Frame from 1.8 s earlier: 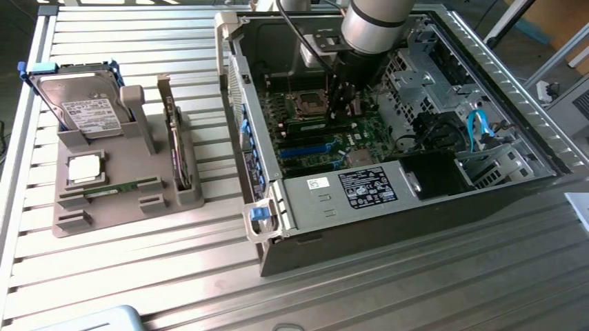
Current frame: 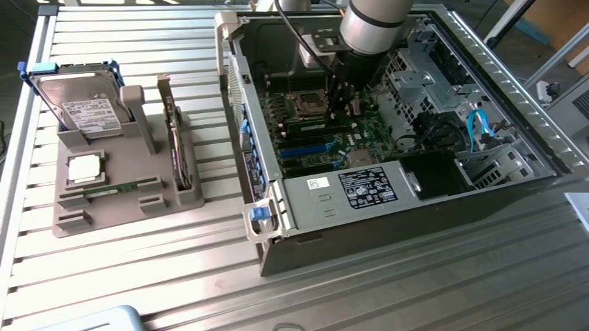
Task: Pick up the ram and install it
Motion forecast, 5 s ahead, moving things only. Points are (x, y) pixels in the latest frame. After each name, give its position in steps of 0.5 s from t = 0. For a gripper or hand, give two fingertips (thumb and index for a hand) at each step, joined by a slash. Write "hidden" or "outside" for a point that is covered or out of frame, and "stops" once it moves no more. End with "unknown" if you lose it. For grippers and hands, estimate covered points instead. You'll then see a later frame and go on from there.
black robot gripper: (328, 120)/(329, 123) (328, 120)/(329, 124) (328, 121)/(329, 125) (328, 121)/(329, 125) (328, 121)/(329, 125) (328, 122)/(329, 126) (328, 121)/(329, 125) (328, 119)/(330, 122) (330, 115)/(332, 118) (333, 108)/(335, 112) (337, 101)/(339, 105)

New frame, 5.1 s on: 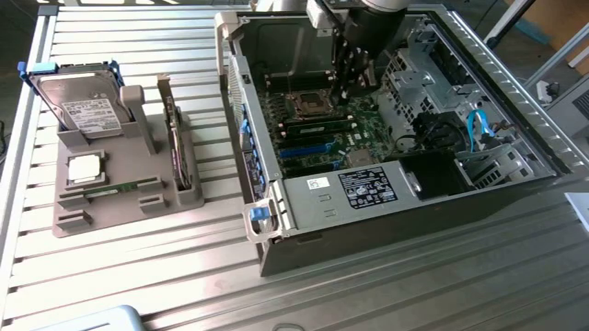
black robot gripper: (338, 99)/(340, 103) (342, 91)/(344, 94) (346, 82)/(348, 86) (349, 74)/(351, 78) (349, 74)/(351, 78) (349, 74)/(351, 78) (349, 73)/(351, 76) (350, 73)/(352, 75) (351, 73)/(353, 75) (356, 72)/(358, 74) (365, 71)/(367, 74)
human hand: outside outside outside outside outside (493, 330)/(475, 323) (483, 330)/(465, 325) (475, 330)/(456, 327) outside outside outside

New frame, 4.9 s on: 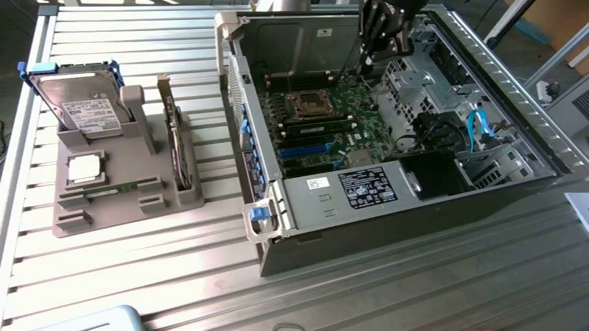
black robot gripper: (364, 72)/(365, 74) (370, 71)/(372, 74) (371, 71)/(373, 74) (372, 72)/(374, 74) (373, 74)/(375, 76) (371, 78)/(373, 81) (369, 82)/(371, 85) (367, 86)/(369, 89) (364, 90)/(366, 93) (362, 95)/(364, 98) (359, 100)/(361, 103)

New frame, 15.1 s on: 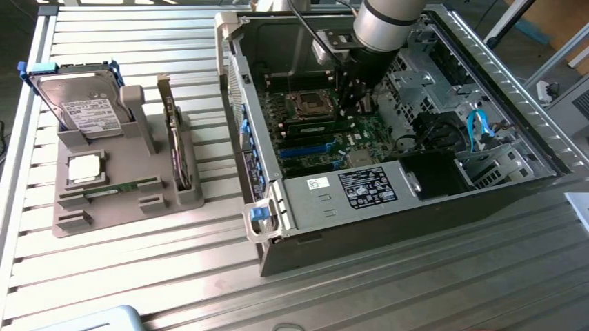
black robot gripper: (339, 120)/(341, 122) (332, 120)/(334, 123) (327, 121)/(329, 123) (325, 121)/(326, 124) (322, 121)/(324, 124) stops

